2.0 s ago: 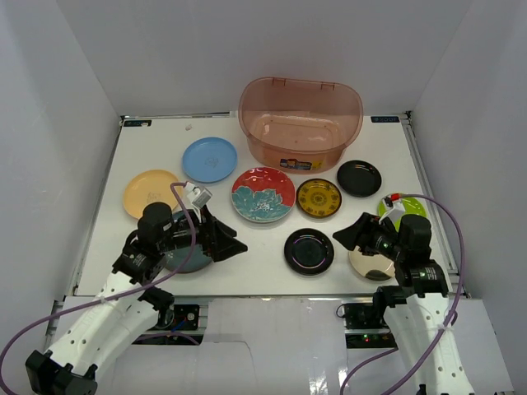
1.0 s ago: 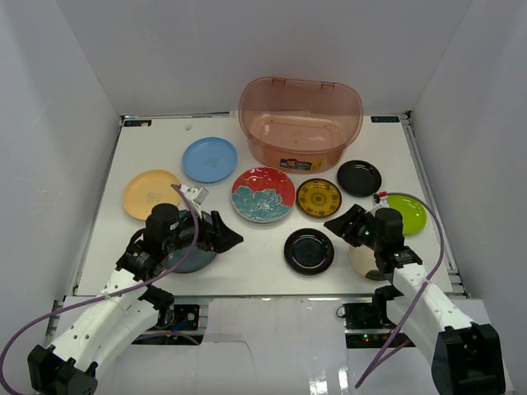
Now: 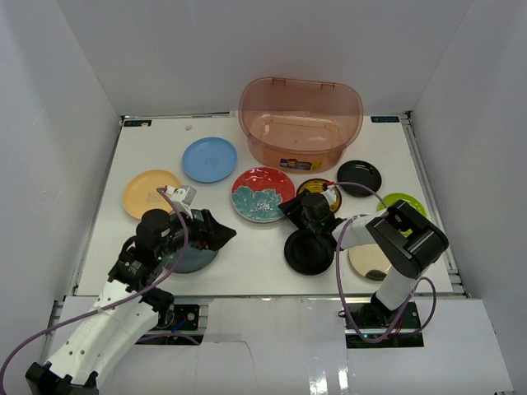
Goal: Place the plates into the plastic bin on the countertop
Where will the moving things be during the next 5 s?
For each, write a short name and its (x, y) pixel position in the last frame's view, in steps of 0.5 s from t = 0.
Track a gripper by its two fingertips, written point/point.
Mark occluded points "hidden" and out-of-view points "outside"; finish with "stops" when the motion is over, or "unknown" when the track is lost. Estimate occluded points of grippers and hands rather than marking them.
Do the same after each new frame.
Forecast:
red plate with teal flower: (263, 195) (267, 199) (265, 186) (281, 112) (287, 123) (288, 137) stops
light blue plate: (209, 160) (209, 160) (209, 160) (209, 160) (209, 160) (209, 160) (209, 160) (209, 154) (210, 146) (193, 104) (231, 118)
robot's left gripper: (216, 227)/(235, 231) (217, 228)/(236, 231) (206, 212)/(228, 214) (210, 212)/(232, 214) (218, 196)/(242, 194) (190, 165)/(209, 155) (171, 162)/(184, 152) (180, 162)/(191, 155) (187, 155)/(187, 155) (166, 119)/(166, 119) (205, 131)/(205, 131)
robot's right gripper: (280, 205)/(287, 212) (287, 211)/(287, 211) (293, 192)/(293, 192) (310, 106)/(310, 106) (308, 124)/(308, 124) (302, 117)/(320, 126) (297, 121)/(309, 125) (247, 179)/(256, 178) (223, 196)/(236, 193) (195, 191)/(209, 189) (180, 190)/(193, 191)

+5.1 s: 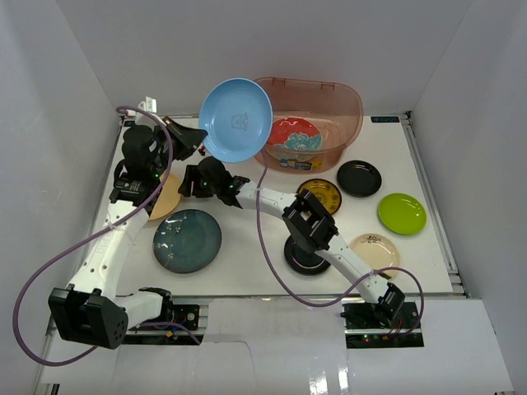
pale orange plate: (152, 195) (155, 198) (193, 128) (286, 93) (293, 133) (295, 138) (295, 136) hidden hidden hidden hidden
light blue plate: (236, 120) (236, 123) (236, 101) (254, 94) (284, 89) (302, 112) (301, 139) (296, 137) stops
dark teal plate: (187, 241) (188, 241) (189, 242) (189, 242) (189, 242) (189, 242) (189, 242) (189, 242) (189, 242) (202, 221) (258, 143)
robot's left gripper: (204, 131)/(204, 131) (204, 132)/(204, 132) (200, 109)/(200, 109) (222, 99)/(222, 99) (250, 92)/(250, 92) (275, 112)/(275, 112) (274, 120)/(280, 119) (266, 113)/(286, 110) (201, 165)/(228, 169) (183, 189)/(210, 191) (194, 191)/(220, 195)
robot's right gripper: (179, 191)/(192, 191) (181, 197)/(181, 197) (225, 133)/(225, 133) (321, 112)/(321, 112) (311, 127)/(326, 132) (349, 127)/(351, 128) (340, 146)/(348, 147) (269, 197)/(276, 195) (217, 242)/(229, 242) (219, 239)/(220, 239) (297, 130)/(297, 130)

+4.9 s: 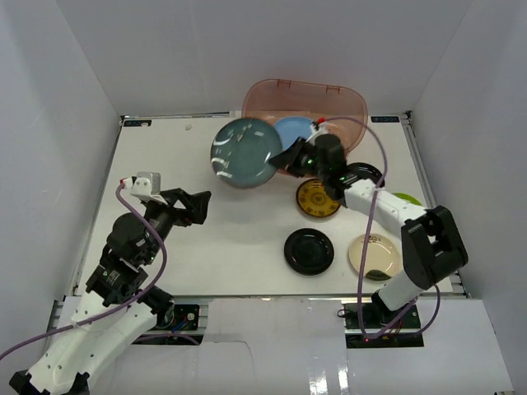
dark teal plate: (246, 152) (300, 111) (297, 134) stops
black plate: (309, 251) (309, 251) (309, 251) (309, 251) (310, 247) (299, 200) (295, 146) (302, 125) (297, 130) (293, 134) (293, 134)
yellow patterned plate: (319, 197) (319, 197) (319, 197) (319, 197) (318, 198) (315, 200) (313, 205) (309, 186) (306, 155) (303, 129) (285, 134)
robot's left gripper: (183, 188)/(210, 191) (235, 213)/(256, 217) (258, 249)/(277, 252) (271, 257)/(289, 260) (288, 253)/(292, 253) (276, 249)/(276, 249) (270, 149)/(270, 149) (281, 117)/(281, 117) (271, 130)/(291, 127) (243, 125)/(265, 124) (271, 244)/(292, 248)
robot's right gripper: (270, 161)/(270, 161) (320, 116)/(320, 116) (310, 126)/(323, 134) (324, 129)/(340, 134) (331, 203)/(345, 210) (329, 204)/(340, 212) (332, 214)/(332, 214) (329, 213)/(329, 213) (342, 160)/(342, 160) (324, 134)/(324, 134) (306, 126)/(320, 132)

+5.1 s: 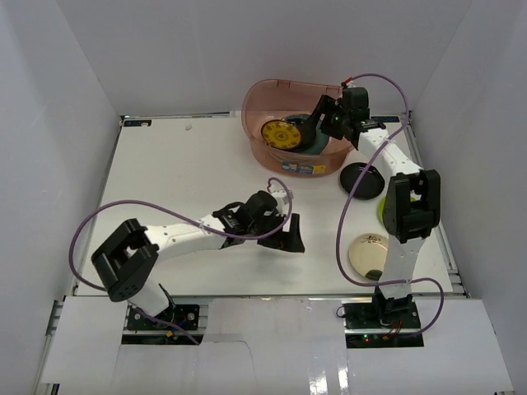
yellow patterned plate: (282, 135) (284, 133) (284, 133) (284, 133) (284, 133) (284, 133) (286, 132) (287, 130) (288, 129) stops
cream plate with dark patch: (374, 257) (374, 257) (377, 264) (341, 245) (305, 161) (291, 120) (292, 132) (293, 140) stops
lime green plate: (402, 213) (402, 213) (402, 213) (402, 213) (400, 210) (403, 189) (383, 143) (315, 115) (292, 134) stops
robot's left gripper: (283, 245)/(304, 250) (328, 258)/(345, 264) (354, 257)/(354, 257) (316, 244)/(316, 244) (278, 170)/(278, 170) (267, 112)/(267, 112) (265, 131)/(275, 130) (254, 122)/(273, 119) (274, 195)/(291, 196) (307, 213)/(325, 219) (267, 190)/(291, 204)
robot's right gripper: (306, 123)/(322, 129) (378, 160)/(378, 160) (400, 186)/(408, 193) (415, 215)/(421, 231) (406, 220)/(408, 232) (408, 218)/(408, 218) (406, 162)/(406, 162) (325, 116)/(325, 116) (307, 128)/(320, 135) (401, 165)/(409, 174) (371, 188)/(374, 198)

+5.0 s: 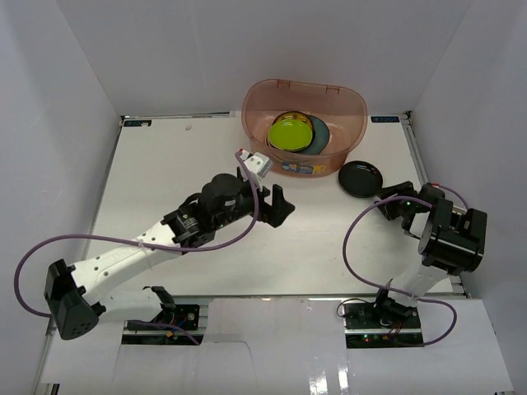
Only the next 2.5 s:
black plate: (361, 179) (388, 170) (329, 77) (291, 123) (289, 131) (289, 132)
robot's left gripper: (270, 191)/(293, 205) (237, 190)/(263, 203) (206, 177)/(236, 182) (202, 177)/(232, 182) (202, 177)/(232, 181) (206, 176)/(236, 180)
robot's right gripper: (373, 190)/(376, 201) (390, 185)/(390, 185) (339, 92)/(339, 92) (301, 123)/(305, 125) (303, 113)/(323, 122) (325, 177)/(346, 172)

